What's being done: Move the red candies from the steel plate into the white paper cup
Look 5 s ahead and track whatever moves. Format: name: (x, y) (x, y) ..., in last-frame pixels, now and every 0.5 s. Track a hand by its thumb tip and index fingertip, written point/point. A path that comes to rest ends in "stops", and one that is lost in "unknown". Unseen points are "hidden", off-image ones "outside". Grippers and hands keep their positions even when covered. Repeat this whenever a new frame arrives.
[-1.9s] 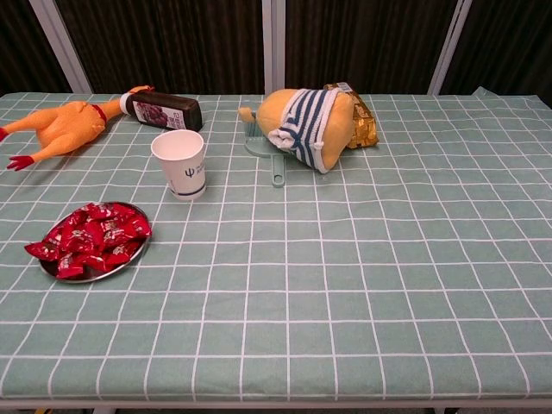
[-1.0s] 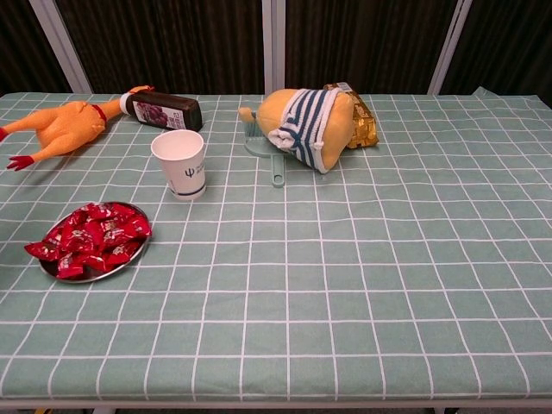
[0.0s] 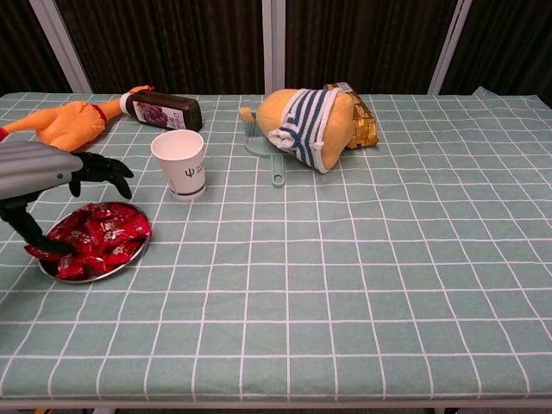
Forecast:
red wrapped candy: (93, 231) (97, 227) (90, 223) (91, 215) (125, 135) (153, 133) (169, 132) hidden hidden hidden hidden
red wrapped candy: (99, 213) (98, 212) (76, 216) (72, 206) (100, 116) (122, 162) (135, 189) stops
red wrapped candy: (43, 250) (43, 250) (28, 268) (17, 281) stops
five-fingered robot hand: (72, 249)/(129, 197) (82, 252)/(122, 216) (59, 248)/(109, 221) (87, 223)/(101, 209) (116, 135)/(127, 120) (145, 132)/(157, 118) (165, 129)/(180, 120) (156, 124)/(187, 100) (92, 158)/(110, 125) (109, 180)/(124, 152) (129, 196)/(141, 171)

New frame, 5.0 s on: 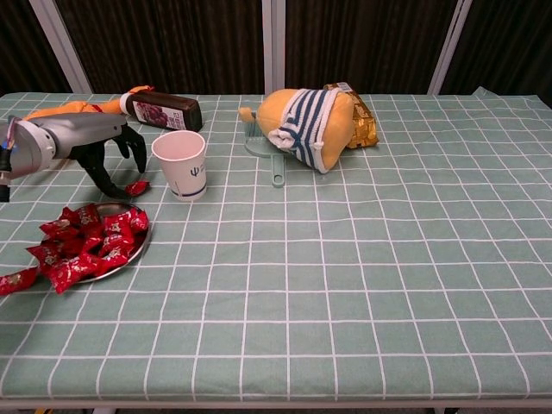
red wrapped candy: (136, 188) (138, 185) (134, 166) (129, 97) (164, 122) hidden hidden hidden hidden hidden hidden
five-fingered robot hand: (129, 196)/(141, 171) (136, 198)/(142, 179) (132, 176)/(140, 159) (127, 110)/(134, 88) (162, 131)/(171, 114) (151, 124)/(173, 95) (35, 187)/(62, 142) (3, 246)/(22, 202) (1, 283)/(14, 243) (7, 291)/(23, 255) (10, 286)/(15, 265)

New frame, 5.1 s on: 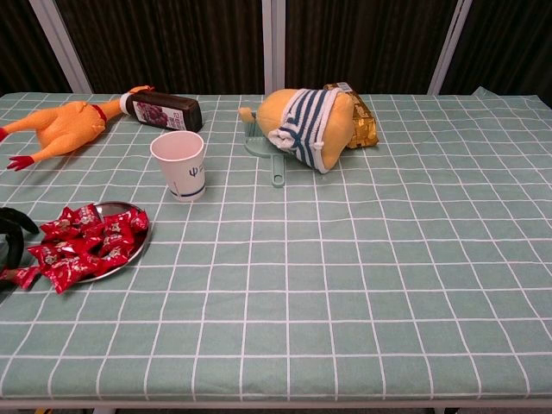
red wrapped candy: (19, 276) (0, 245) (45, 123) (151, 111) (167, 139) hidden hidden hidden hidden hidden hidden
red wrapped candy: (116, 224) (116, 224) (116, 224) (116, 224) (116, 224) (116, 224) (116, 224) (116, 224) (113, 222) (104, 225) (92, 226)
red wrapped candy: (58, 229) (58, 229) (58, 229) (58, 229) (58, 229) (58, 229) (58, 229) (58, 229) (59, 228) (54, 232) (42, 236)
five-fingered robot hand: (10, 285)/(12, 267) (0, 253)/(0, 236) (41, 129)/(39, 114) (145, 115)/(147, 102) (154, 138)/(166, 122) (119, 134)/(156, 87) (58, 241)/(114, 168) (76, 277)/(135, 211) (85, 278)/(124, 214) (74, 274)/(117, 224) (67, 267)/(107, 228)

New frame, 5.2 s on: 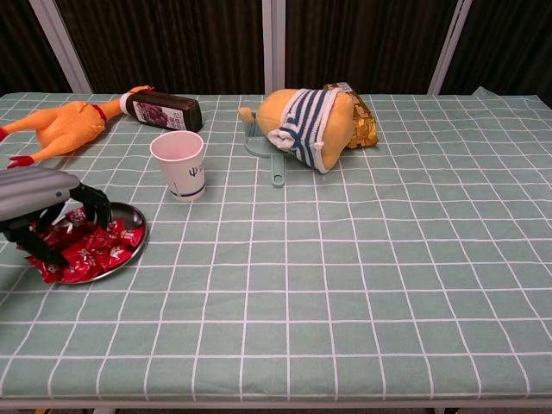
red wrapped candy: (85, 227) (88, 230) (87, 213) (109, 143) (167, 119) (172, 132) (177, 142) (185, 151) stops
five-fingered robot hand: (66, 263)/(102, 227) (60, 247)/(94, 229) (77, 209)/(79, 200) (100, 138)/(102, 128) (160, 114)/(161, 104) (165, 127)/(166, 118) (163, 129)/(172, 120) (132, 119)/(152, 97) (55, 164)/(80, 136) (24, 226)/(49, 200) (23, 247)/(45, 222)

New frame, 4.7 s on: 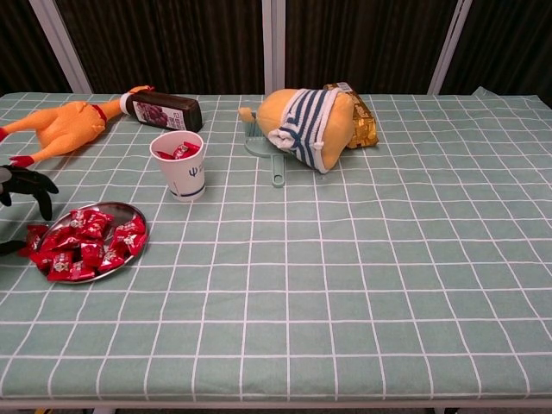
red wrapped candy: (32, 241) (31, 242) (30, 241) (24, 225) (41, 170) (135, 124) (174, 146) (179, 150) stops
five-fingered robot hand: (24, 245)/(47, 218) (22, 250)/(42, 226) (25, 255)/(43, 231) (22, 238)/(32, 222) (41, 183)/(49, 167) (135, 137)/(143, 122) (168, 135)/(196, 105) (104, 138)/(134, 90) (61, 226)/(95, 180) (67, 251)/(95, 216) (61, 254)/(82, 228)

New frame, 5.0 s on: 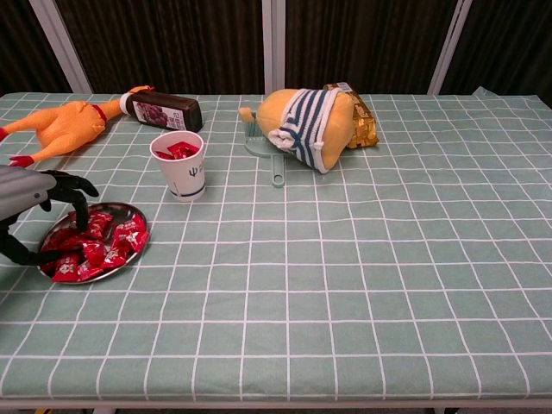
red wrapped candy: (69, 242) (71, 241) (75, 228) (124, 142) (176, 113) (181, 141) stops
five-fingered robot hand: (60, 254)/(82, 228) (66, 250)/(76, 235) (67, 232)/(73, 222) (118, 146)/(122, 137) (171, 116)/(176, 106) (174, 141)/(198, 129) (122, 142)/(145, 99) (91, 210)/(110, 186) (88, 232)/(104, 208) (91, 233)/(110, 210) (93, 234)/(107, 210)

